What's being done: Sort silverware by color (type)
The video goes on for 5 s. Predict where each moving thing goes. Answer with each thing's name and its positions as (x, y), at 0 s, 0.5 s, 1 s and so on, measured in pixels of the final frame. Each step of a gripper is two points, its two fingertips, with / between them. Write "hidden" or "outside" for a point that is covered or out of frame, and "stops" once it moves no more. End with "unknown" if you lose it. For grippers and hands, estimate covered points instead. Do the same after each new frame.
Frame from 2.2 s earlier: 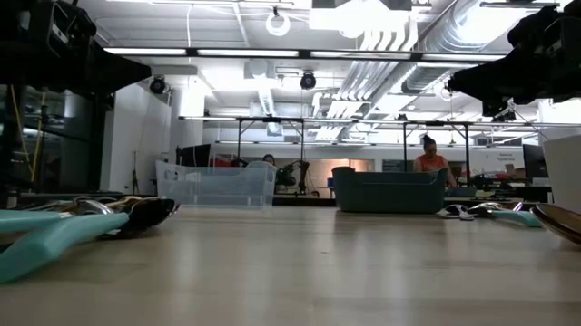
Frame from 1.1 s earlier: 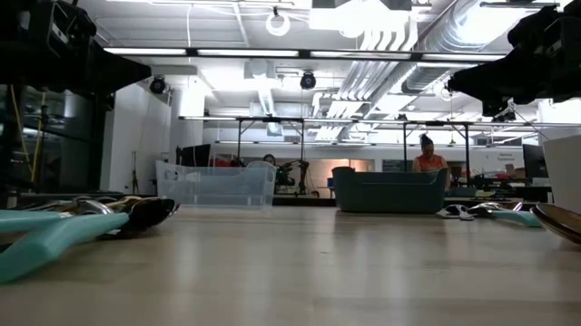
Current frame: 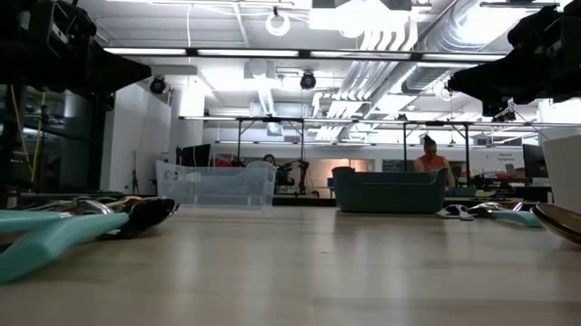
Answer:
robot's right gripper: (454, 79)/(450, 84) (454, 79)/(450, 84) (454, 79)/(450, 84) (454, 79)/(450, 84) (454, 79)/(450, 84) (454, 79)/(450, 84) (454, 72)/(450, 78) (459, 12)/(454, 23) (486, 139)/(493, 146) (493, 181)/(502, 183) (489, 193)/(506, 193)

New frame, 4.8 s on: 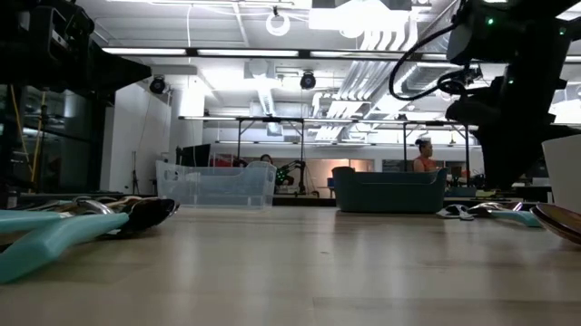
teal-handled spoon: (494, 216) (494, 216) (494, 216) (494, 216) (494, 216) (494, 216) (498, 208) (492, 162) (403, 106) (374, 96) (372, 98)
robot's right gripper: (490, 187)/(501, 188) (485, 206)/(515, 203) (492, 218)/(518, 214) (468, 201)/(487, 198) (475, 215)/(495, 214) (487, 220)/(501, 218) (502, 214)/(504, 214) (484, 165)/(486, 165) (363, 93)/(363, 95) (351, 90)/(352, 92) (352, 92)/(352, 93)

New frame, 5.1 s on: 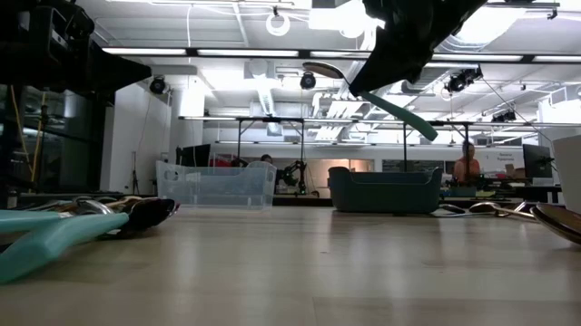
teal-handled spoon: (372, 98) (398, 132) (388, 105) (384, 102) stops
robot's right gripper: (352, 92)/(352, 93) (377, 125)/(377, 125) (370, 94)/(371, 95) stops

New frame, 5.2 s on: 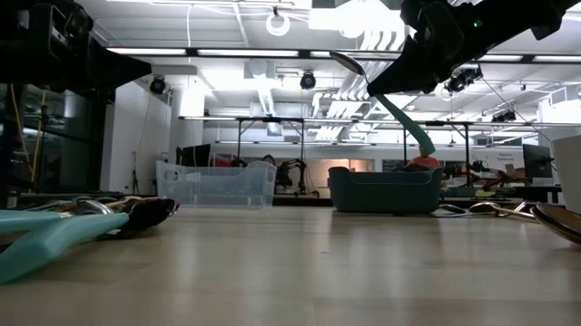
teal-handled spoon: (382, 100) (382, 100) (383, 99) (382, 98) (380, 95) (378, 91) (362, 74) (365, 120) (381, 165) hidden hidden
robot's left gripper: (151, 69)/(151, 69) (151, 70)/(151, 69) (151, 69)/(151, 69) (151, 69)/(151, 69) (151, 58)/(151, 58) (155, 57)/(155, 56) (165, 58)/(164, 53) stops
robot's right gripper: (368, 91)/(368, 91) (368, 91)/(368, 91) (368, 90)/(368, 90) (368, 89)/(368, 89) (366, 85)/(366, 86) (365, 82)/(365, 83) (344, 43)/(345, 44) (352, 127)/(353, 127) (373, 168)/(373, 168) (371, 169)/(373, 167) (368, 140)/(371, 139)

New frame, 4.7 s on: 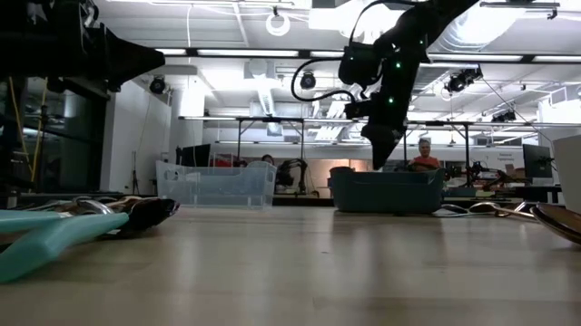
teal-handled spoon: (73, 237) (73, 237) (73, 237) (73, 237) (73, 237) (74, 237) (79, 237) (100, 236) (178, 222) (198, 168) (178, 212)
black spoon: (93, 231) (93, 231) (93, 231) (93, 231) (93, 231) (93, 231) (97, 232) (100, 232) (106, 234) stops
robot's left gripper: (165, 61)/(164, 57) (165, 61)/(164, 57) (164, 57)/(162, 53) (174, 62)/(170, 53) (180, 61)/(147, 49) (156, 137)/(100, 150) (161, 209)/(106, 227) (149, 217)/(127, 223) (143, 215)/(143, 215) (166, 139)/(166, 139) (177, 108)/(177, 108)
robot's right gripper: (378, 168)/(380, 165) (340, 103)/(343, 106) (307, 35)/(310, 45) (306, 32)/(308, 41) (306, 34)/(308, 42) (307, 42)/(310, 49) stops

